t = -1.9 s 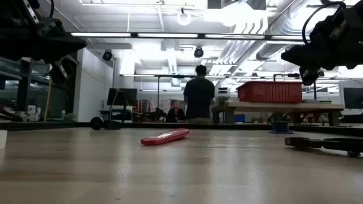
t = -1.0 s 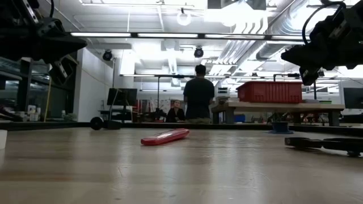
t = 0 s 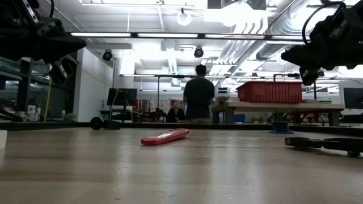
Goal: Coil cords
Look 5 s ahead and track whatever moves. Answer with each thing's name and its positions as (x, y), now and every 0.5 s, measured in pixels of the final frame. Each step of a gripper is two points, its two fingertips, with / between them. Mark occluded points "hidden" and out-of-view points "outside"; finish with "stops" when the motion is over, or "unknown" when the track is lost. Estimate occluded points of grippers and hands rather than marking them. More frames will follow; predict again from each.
robot's left gripper: (85, 41)/(85, 41) (85, 41)/(85, 41) (85, 41)/(85, 41) (85, 41)/(85, 41) (85, 41)/(85, 41) (85, 41)/(85, 41) (85, 41)/(85, 41) (88, 37)/(88, 36) outside outside (152, 25)/(152, 23)

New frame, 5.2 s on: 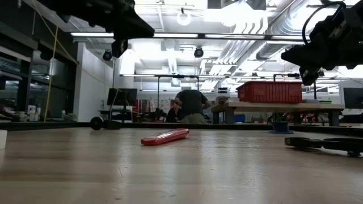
robot's left gripper: (153, 31)/(153, 29) (146, 48)/(147, 37) (156, 51)/(157, 37) (158, 58)/(160, 48) (157, 58)/(160, 48) (157, 57)/(159, 52) (158, 55)/(158, 55) (162, 49)/(162, 49) (166, 33)/(166, 33) stops
robot's right gripper: (281, 59)/(281, 59) (281, 59)/(281, 59) (281, 59)/(281, 59) (281, 59)/(281, 59) (281, 59)/(281, 59) (281, 58)/(281, 58) (281, 58)/(281, 58) (281, 59)/(281, 59) outside (258, 0)/(258, 0) (251, 51)/(251, 51)

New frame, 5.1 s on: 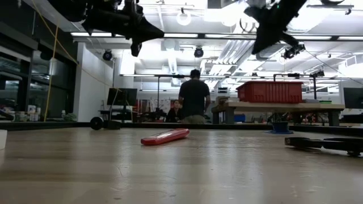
blue wire spool: (280, 127) (280, 127) (280, 127) (278, 127) (273, 127) (271, 127) (259, 103) (233, 38) (217, 13) (199, 3) (190, 1)
robot's left gripper: (164, 31)/(164, 31) (160, 40)/(160, 40) (160, 42)/(160, 42) (160, 43)/(160, 43) (160, 43)/(160, 43) (160, 43)/(160, 43) (163, 11)/(163, 11) outside outside outside outside
robot's right gripper: (253, 56)/(253, 56) (263, 91)/(271, 92) (276, 108)/(284, 109) (279, 122)/(288, 123) (273, 118)/(281, 118) (272, 127)/(279, 127) (267, 110)/(270, 110) (238, 39)/(239, 42) (220, 11)/(222, 14) outside/(203, 2) outside/(198, 1)

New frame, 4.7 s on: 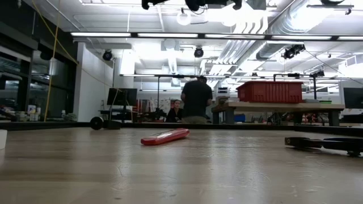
blue wire spool: (192, 2) (187, 1) (185, 0) (185, 0) (185, 0) (187, 0) (187, 0) (186, 0) (174, 6) (169, 3) (169, 1)
robot's left gripper: outside outside outside outside outside outside outside outside (168, 0)/(168, 0) outside outside
robot's right gripper: (200, 0)/(203, 2) outside outside outside outside outside outside outside outside outside/(197, 7) outside/(191, 7)

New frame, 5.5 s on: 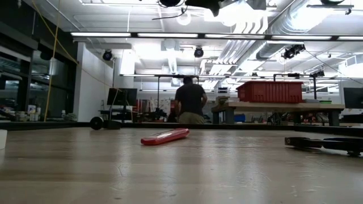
blue wire spool: (170, 0) (167, 2) (168, 1) (171, 0) (168, 5) (164, 12) (185, 69) (254, 125) (256, 131) stops
robot's left gripper: outside outside outside outside outside outside (149, 7)/(148, 3) (149, 42)/(148, 36) (166, 47)/(166, 40) (198, 39)/(199, 31) (226, 32)/(226, 24)
robot's right gripper: outside/(185, 4) outside (189, 2)/(190, 3) (190, 5)/(192, 11) (190, 7)/(191, 12) (191, 9)/(191, 9) (201, 5)/(201, 5) (205, 5)/(205, 5) (220, 12)/(220, 12) (236, 1)/(236, 1) (237, 1)/(237, 1)

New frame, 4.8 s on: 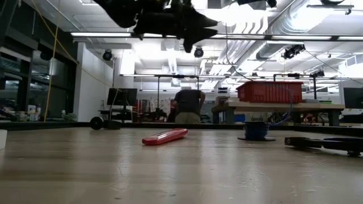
blue wire spool: (256, 131) (257, 131) (257, 131) (257, 131) (257, 131) (254, 129) (242, 124) (231, 120) (210, 90) (202, 77) (197, 77)
robot's left gripper: (216, 28)/(216, 20) (230, 47)/(230, 40) (247, 69)/(250, 60) (272, 91)/(278, 84) (270, 99)/(278, 95) (276, 102)/(283, 99) (265, 99)/(265, 99) (237, 83)/(237, 83) (220, 49)/(220, 49) (215, 37)/(215, 37) (211, 41)/(211, 41)
robot's right gripper: (239, 4)/(239, 4) outside outside outside outside outside outside outside (262, 22)/(262, 22) (272, 71)/(275, 73) (253, 59)/(257, 65)

